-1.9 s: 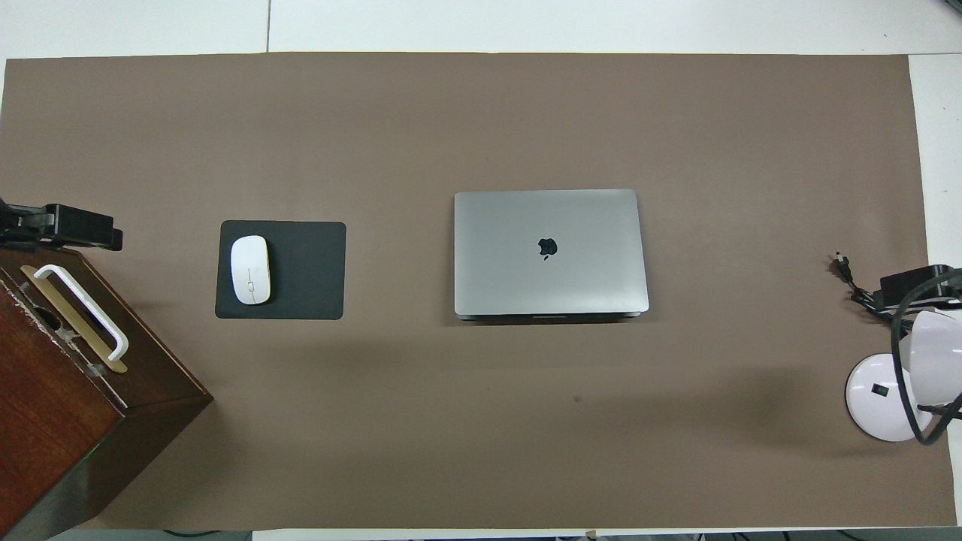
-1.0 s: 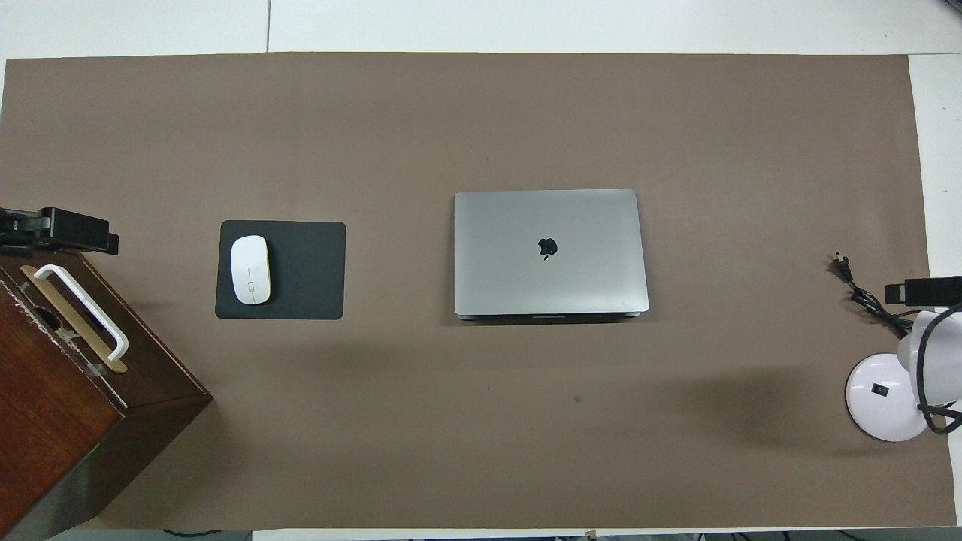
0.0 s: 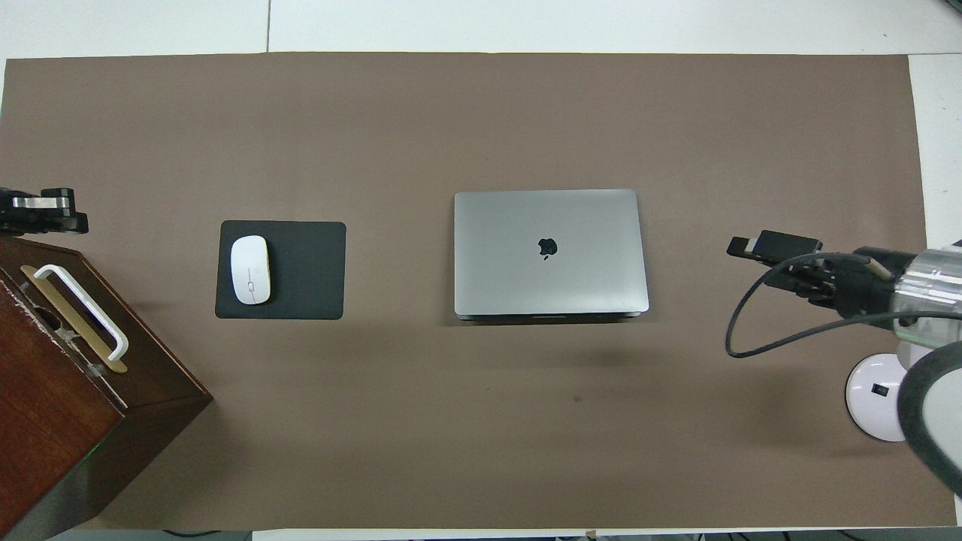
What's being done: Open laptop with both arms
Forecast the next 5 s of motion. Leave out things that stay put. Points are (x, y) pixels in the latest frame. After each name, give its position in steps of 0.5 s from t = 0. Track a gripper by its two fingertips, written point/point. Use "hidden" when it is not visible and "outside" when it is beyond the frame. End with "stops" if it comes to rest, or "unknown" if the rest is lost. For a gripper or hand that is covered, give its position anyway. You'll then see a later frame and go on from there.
robot's left gripper: (80, 218)/(80, 218) (174, 203)/(173, 203) (289, 224)/(288, 224) (356, 256)/(355, 256) (412, 290)/(411, 290) (433, 299)/(432, 298) (454, 293)/(454, 292) stops
robot's right gripper: (763, 276)/(728, 247) (666, 325)/(641, 280) (626, 344)/(608, 299) (603, 352)/(589, 307) (588, 361)/(571, 318) (584, 354)/(566, 313) (579, 347)/(562, 306) (577, 342)/(559, 300) (575, 337)/(557, 296) (578, 337)/(559, 297) (577, 322)/(558, 282)

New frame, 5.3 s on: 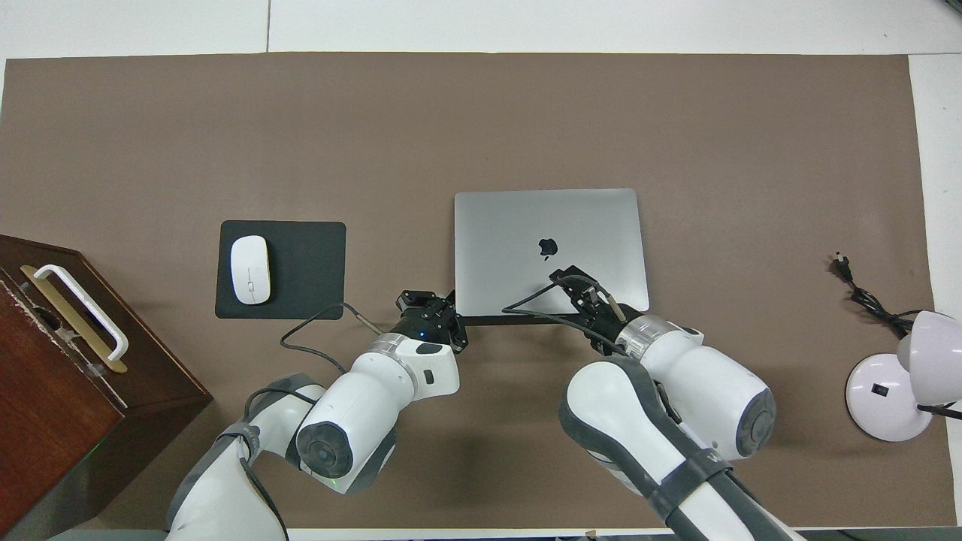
robot's right gripper: (574, 315)/(554, 275) (571, 311)/(551, 271) (551, 283)/(531, 242) (531, 233)/(511, 189) (539, 182)/(517, 137) (563, 163)/(542, 117) (573, 128)/(546, 85) (638, 62)/(589, 39) (762, 71)/(707, 65) (960, 168)/(887, 172) (926, 233)/(852, 222)

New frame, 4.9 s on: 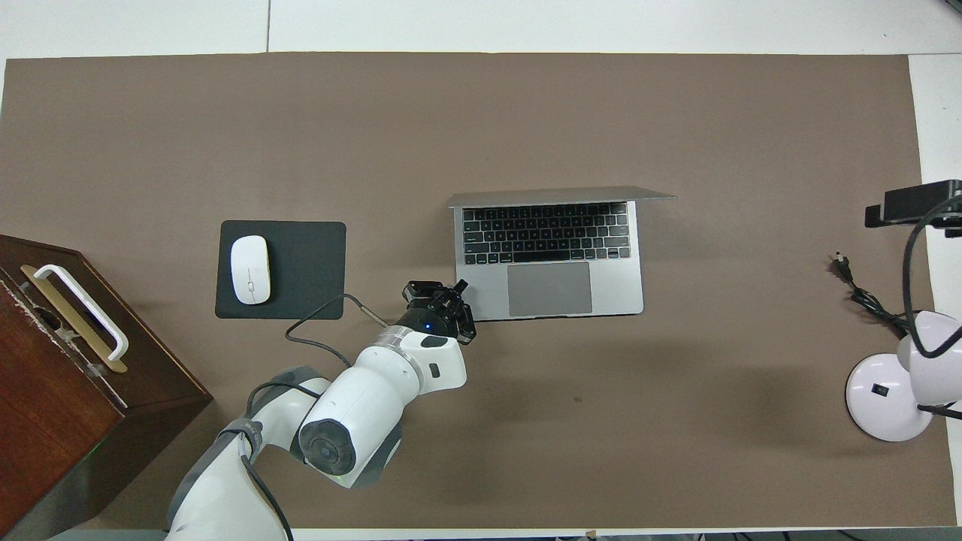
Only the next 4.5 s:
robot's left gripper: (463, 282)/(463, 282) (462, 278)/(461, 277) (446, 275)/(446, 274) (433, 276)/(432, 276) (415, 266)/(414, 266) (411, 254)/(411, 254) (387, 235)/(386, 234) (322, 225)/(321, 225) (233, 220)/(233, 220) (161, 233)/(161, 233)
robot's right gripper: (955, 222)/(879, 213) (909, 251)/(833, 244) (935, 252)/(853, 248) outside/(888, 254) outside/(900, 261) outside/(895, 244) outside/(893, 251) outside/(884, 257) outside/(882, 265) outside/(877, 266)

